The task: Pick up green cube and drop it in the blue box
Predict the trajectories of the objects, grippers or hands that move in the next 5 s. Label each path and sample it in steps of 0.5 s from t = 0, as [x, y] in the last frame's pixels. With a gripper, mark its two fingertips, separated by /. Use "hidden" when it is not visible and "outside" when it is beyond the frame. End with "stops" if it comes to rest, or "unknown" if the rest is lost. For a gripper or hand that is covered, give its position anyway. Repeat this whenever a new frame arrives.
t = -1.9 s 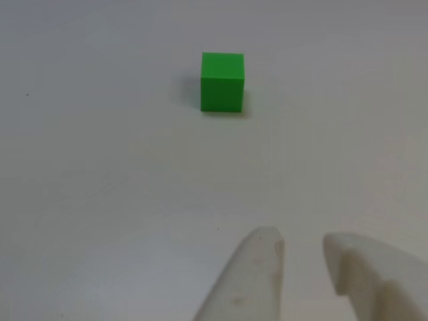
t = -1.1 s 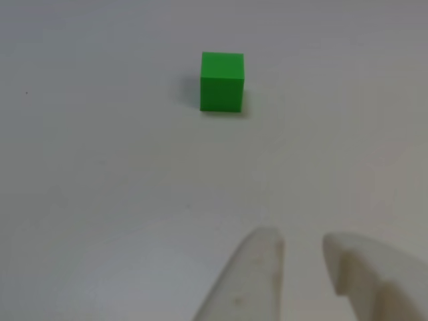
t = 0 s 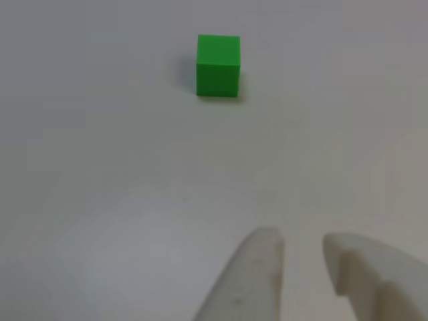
green cube: [218, 66] [226, 102] [235, 137] [244, 161] [254, 185] [276, 206] [298, 226] [316, 254] [348, 289] [376, 288] [389, 280]
white gripper: [273, 231]/[330, 237] [273, 231]/[333, 236] [273, 231]/[342, 236] [273, 231]/[378, 235] [273, 231]/[414, 234] [273, 231]/[427, 236] stops

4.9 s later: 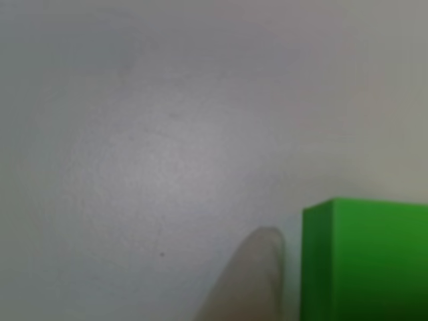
green cube: [389, 280] [389, 280] [388, 280] [369, 278] [358, 276] stops

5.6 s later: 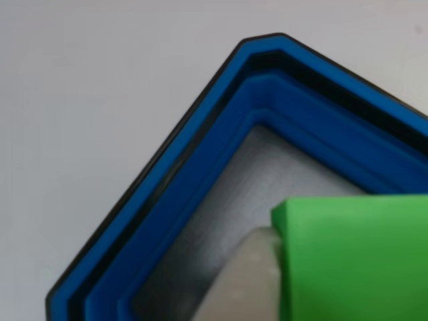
green cube: [358, 276] [358, 276] [358, 276] [332, 281] [298, 286] [275, 285] [269, 197] [268, 123] [315, 66] [368, 19] [405, 0]

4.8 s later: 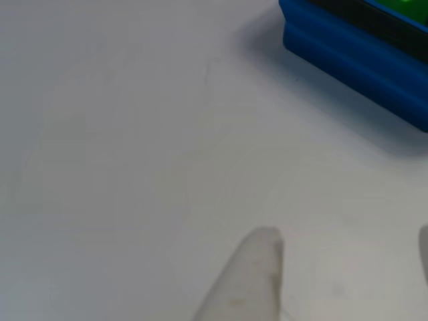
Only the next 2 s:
white gripper: [273, 231]/[427, 230] [273, 231]/[427, 230] [273, 231]/[415, 230] [273, 231]/[391, 231] [273, 231]/[358, 234]

